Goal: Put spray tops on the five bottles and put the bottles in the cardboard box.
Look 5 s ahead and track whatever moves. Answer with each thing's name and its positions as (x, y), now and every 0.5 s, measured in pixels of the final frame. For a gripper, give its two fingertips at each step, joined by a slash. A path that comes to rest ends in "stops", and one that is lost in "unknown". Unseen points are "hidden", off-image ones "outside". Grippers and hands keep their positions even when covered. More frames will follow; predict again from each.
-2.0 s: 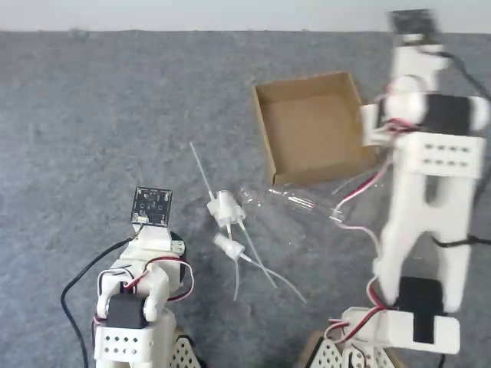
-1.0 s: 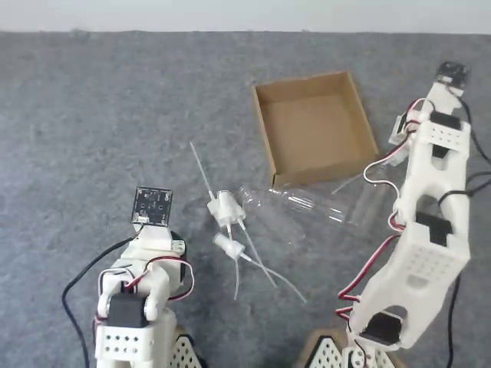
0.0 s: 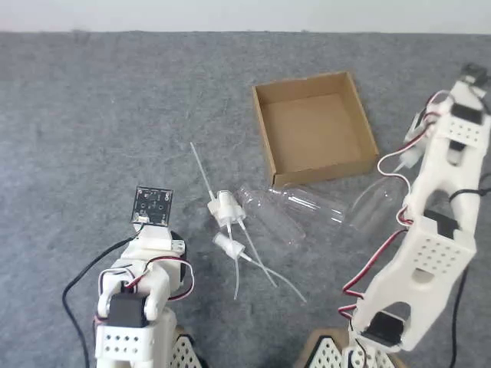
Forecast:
white spray top: (397, 169) (408, 131) (394, 100) (311, 82) (225, 179) (235, 198) (237, 202) stops
white spray top: (229, 230) (229, 230) (229, 230) (229, 230) (229, 232) (227, 241) stops
right gripper: (414, 143)/(425, 151) (422, 108)/(435, 116) (407, 78)/(420, 86) (325, 74)/(340, 75) (216, 156)/(229, 153) (217, 178)/(231, 172) (214, 180)/(235, 172) (235, 162)/(257, 154) (346, 127)/(373, 123) (358, 146)/(384, 141) (367, 157)/(389, 154)

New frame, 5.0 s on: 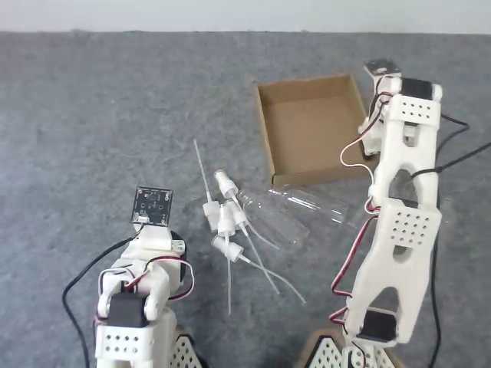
cardboard box: (317, 130) (318, 134) (318, 139) (317, 145) stops
white spray top: (227, 242) (227, 242) (227, 242) (227, 242) (227, 242) (227, 242) (227, 242) (227, 242) (224, 242) (211, 244) (197, 245)
clear plastic bottle: (310, 205) (310, 205) (312, 207) (315, 214) stops
left gripper: (160, 244)/(166, 245) (160, 244)/(166, 245) (160, 244)/(166, 245) (160, 244)/(166, 245) (160, 244)/(166, 245) (160, 244)/(166, 245) (165, 236)/(175, 237) (178, 216)/(198, 220) (188, 201)/(216, 207) (186, 207)/(209, 212) (184, 214)/(201, 218)
right gripper: (367, 157)/(389, 154) (365, 167)/(387, 165) (364, 179)/(387, 178) (370, 188)/(395, 189) (400, 183)/(429, 189) (419, 205)/(449, 216) (430, 225)/(459, 239) (431, 233)/(459, 246) (432, 239)/(459, 252) stops

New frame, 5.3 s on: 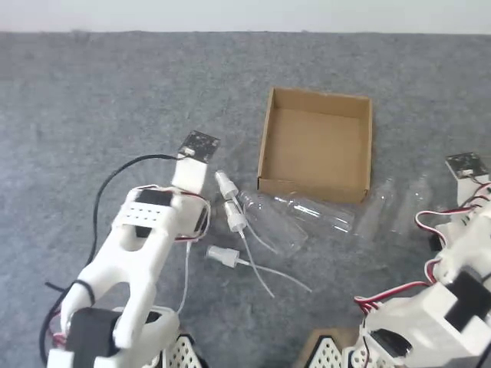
white spray top: (189, 245) hidden hidden hidden hidden hidden hidden hidden hidden (116, 117) (138, 113)
left gripper: (183, 218)/(197, 221) (184, 216)/(198, 220) (186, 214)/(199, 219) (187, 212)/(200, 218) (169, 196)/(182, 199) (170, 201)/(183, 204) (170, 202)/(183, 205) (168, 195)/(182, 198) (147, 156)/(164, 154) (100, 95)/(127, 93) (114, 82)/(144, 78)
right gripper: (432, 241)/(459, 253) (432, 241)/(459, 253) (432, 241)/(459, 253) (432, 241)/(459, 253) (435, 239)/(462, 251) (439, 229)/(465, 241) (438, 223)/(464, 235) (433, 222)/(458, 233) (386, 193)/(416, 194) (240, 210)/(265, 188) (199, 225)/(227, 201)

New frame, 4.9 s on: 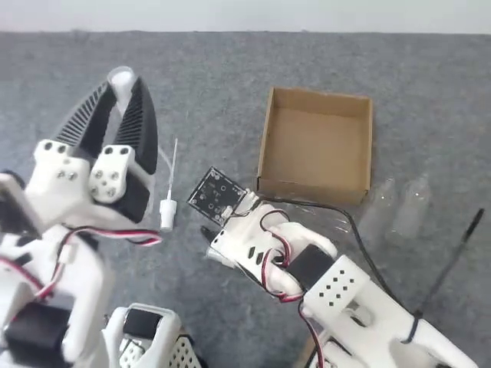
white spray top: (134, 112) (157, 118) (166, 119) (163, 120) (167, 123) (176, 127) (183, 132) (190, 144) (214, 172) stops
white spray top: (245, 264) (245, 264) (245, 264) (245, 264) (243, 269) (240, 277) (238, 282) stops
clear plastic bottle: hidden (221, 217) (221, 217) (222, 219) (223, 220) (225, 221) (226, 215) (226, 204) stops
left gripper: (109, 81)/(140, 77) (136, 87)/(162, 82) (148, 85)/(171, 82) (145, 88)/(167, 84) (150, 91)/(172, 88) (161, 96)/(183, 92) (168, 101)/(190, 98) (171, 108)/(194, 107) (178, 113)/(207, 115) (176, 108)/(204, 111) (176, 123)/(203, 128)
right gripper: (201, 227)/(229, 202) (193, 218)/(222, 194) (192, 216)/(222, 192) (194, 219)/(223, 195) (195, 222)/(224, 197) (196, 225)/(224, 199) (196, 217)/(224, 192) (195, 200)/(225, 176) stops

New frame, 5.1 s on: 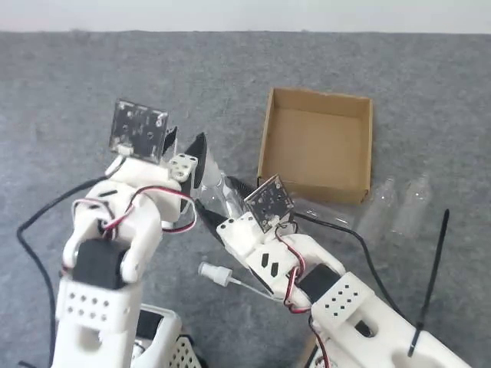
white spray top: (214, 173) (235, 124) (252, 93) (264, 88) (275, 82) (286, 71) (291, 77) (292, 80) (292, 82) (292, 84) (295, 85)
clear plastic bottle: (226, 205) (241, 164) (254, 137) (262, 128) (271, 118) (280, 101) (284, 103) (286, 106) (286, 107) (287, 108) (290, 110)
left gripper: (176, 127)/(203, 132) (198, 156)/(235, 172) (210, 173)/(247, 192) (206, 173)/(228, 184) (202, 173)/(210, 176) stops
right gripper: (196, 199)/(226, 176) (215, 152)/(252, 135) (231, 120)/(271, 107) (242, 111)/(280, 101) (253, 101)/(289, 95) (265, 87)/(299, 83) (271, 89)/(303, 86) (271, 92)/(305, 88) (270, 93)/(307, 89) (269, 95)/(308, 90) (270, 93)/(316, 87)

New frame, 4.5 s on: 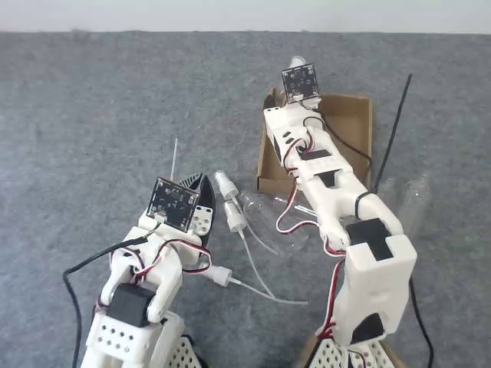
left gripper: (203, 173)/(206, 175) (203, 173)/(207, 175) (204, 172)/(208, 174) (205, 172)/(209, 173) (205, 172)/(209, 173) (205, 172)/(209, 173) (205, 172)/(209, 173) (204, 172)/(208, 174) (201, 205)/(210, 218) (206, 259)/(217, 290) (208, 262)/(217, 288)
right gripper: (269, 95)/(308, 90) (270, 93)/(316, 87) (271, 81)/(322, 74) (284, 82)/(337, 74) (341, 133)/(386, 131) (399, 184)/(435, 189) (398, 197)/(430, 205) (402, 207)/(431, 217) (417, 226)/(443, 238) (425, 241)/(449, 254) (425, 241)/(449, 254)

